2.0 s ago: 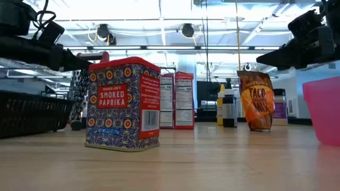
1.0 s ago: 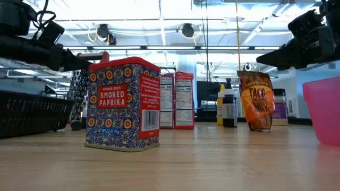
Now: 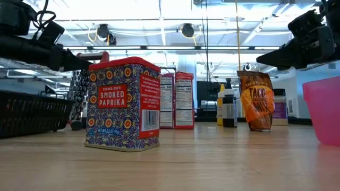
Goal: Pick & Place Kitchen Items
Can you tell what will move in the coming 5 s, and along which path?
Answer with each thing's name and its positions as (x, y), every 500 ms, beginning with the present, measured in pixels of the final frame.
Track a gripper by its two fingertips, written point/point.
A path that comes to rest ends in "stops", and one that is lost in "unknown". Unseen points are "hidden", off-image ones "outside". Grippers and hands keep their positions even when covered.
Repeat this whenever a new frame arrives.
orange taco seasoning packet: (257, 101) (257, 101) (257, 101) (257, 101) (257, 101) (257, 101) (256, 101) (253, 92) (228, 47) (193, 22) (175, 23)
robot's left gripper: (94, 65)/(96, 66) (94, 65)/(96, 66) (94, 65)/(96, 66) (94, 64)/(96, 63) (95, 65)/(96, 61) (95, 65)/(96, 61) (95, 65)/(96, 61) (95, 66)/(96, 60) (96, 58)/(96, 51) (97, 48)/(95, 38) (113, 30)/(110, 18)
robot's right gripper: (260, 65)/(259, 65) (260, 65)/(259, 65) (259, 60)/(258, 60) (258, 51)/(257, 52) (261, 63)/(256, 70) (268, 78)/(261, 85) (269, 87)/(264, 92) (259, 77)/(259, 77) (233, 18)/(233, 18) outside (182, 6)/(182, 6)

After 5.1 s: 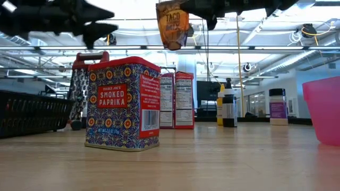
orange taco seasoning packet: (173, 24) (173, 22) (173, 22) (171, 23) (142, 28) (94, 35) (59, 42) (42, 47) (21, 56) (11, 60) (8, 64)
robot's left gripper: (121, 24)/(118, 12) (159, 20)/(158, 11) (167, 12)/(165, 4) (166, 8)/(166, 8) (144, 16)/(144, 16) (94, 18)/(94, 18) (61, 29)/(61, 29) (41, 29)/(41, 29) (15, 37)/(15, 37) (5, 43)/(5, 43) outside
robot's right gripper: (182, 7)/(182, 7) (182, 3)/(182, 3) (182, 4)/(182, 4) (183, 6)/(183, 6) (190, 8)/(189, 11) (193, 10)/(192, 13) stops

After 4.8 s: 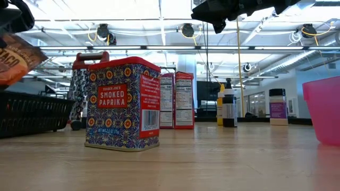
orange taco seasoning packet: (9, 63) (5, 66) (2, 70) hidden hidden hidden hidden hidden hidden hidden hidden
smoked paprika tin: (123, 104) (123, 104) (123, 104) (123, 104) (123, 104) (123, 104) (123, 104) (123, 104) (123, 104) (125, 104) (132, 104)
robot's left gripper: (3, 46)/(3, 46) outside outside outside outside outside (42, 23)/(19, 1) (78, 41)/(58, 28) (103, 62)/(82, 49) (113, 68)/(90, 53) (119, 94)/(95, 82)

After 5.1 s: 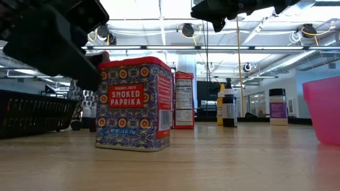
smoked paprika tin: (134, 104) (136, 103) (138, 103) (113, 78) (84, 58) (41, 58) (18, 61) (8, 69) (3, 77) (3, 82) hidden
robot's left gripper: (123, 91)/(98, 75) (133, 86)/(109, 72) (138, 86)/(109, 74) (134, 72)/(116, 62) (78, 33)/(64, 17) (31, 46)/(19, 34) (11, 62)/(3, 53) outside outside outside outside
robot's right gripper: (193, 10)/(192, 14) (193, 10)/(192, 14) (193, 11)/(192, 14) (193, 12)/(192, 15) (194, 15)/(193, 18) (194, 15)/(193, 18) (195, 15)/(193, 18) (193, 21)/(192, 24) (192, 21)/(191, 24) (191, 18)/(190, 21) (191, 17)/(190, 20)

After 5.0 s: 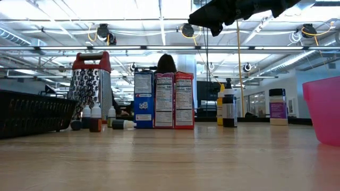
black squeeze bottle with white cap: (229, 106) (229, 106) (229, 106) (229, 106) (229, 106) (229, 106) (229, 106) (228, 106) (226, 102) (215, 69) (187, 28)
robot's left gripper: outside (26, 45)/(22, 35) (61, 24)/(61, 13) (95, 30)/(98, 24) (123, 34)/(127, 28) (129, 39)/(132, 33) (132, 37)/(136, 30) (132, 37)/(136, 31) (132, 37)/(136, 31) (132, 37)/(136, 30) (140, 24)/(142, 12)
robot's right gripper: (191, 17)/(190, 20) (190, 23)/(190, 26) (192, 27)/(192, 30) (194, 31)/(194, 34) (213, 62)/(214, 63) (223, 71)/(225, 72) (223, 86)/(226, 86) (225, 91)/(226, 92) (220, 85)/(221, 86) (213, 48)/(213, 49) (187, 2)/(188, 3)

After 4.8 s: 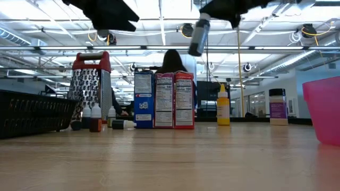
black squeeze bottle with white cap: (200, 33) (166, 20) (148, 8) (145, 6) (136, 7) (108, 13) (71, 30) (60, 52) (58, 70) (61, 88) (65, 99)
robot's left gripper: (138, 28)/(141, 18) (141, 21)/(143, 8) (149, 27)/(151, 14) (153, 23)/(154, 18) (153, 23)/(153, 17) (111, 33)/(111, 29) (71, 43)/(71, 38) (59, 87)/(62, 84) (61, 99)/(64, 95) (61, 101)/(65, 95) (64, 98)/(68, 90)
robot's right gripper: (200, 12)/(200, 13) outside outside outside outside (155, 4)/(156, 8) (155, 3)/(156, 7) (154, 2)/(155, 6) (154, 2)/(155, 6) (154, 2)/(155, 6) (155, 6)/(156, 10)

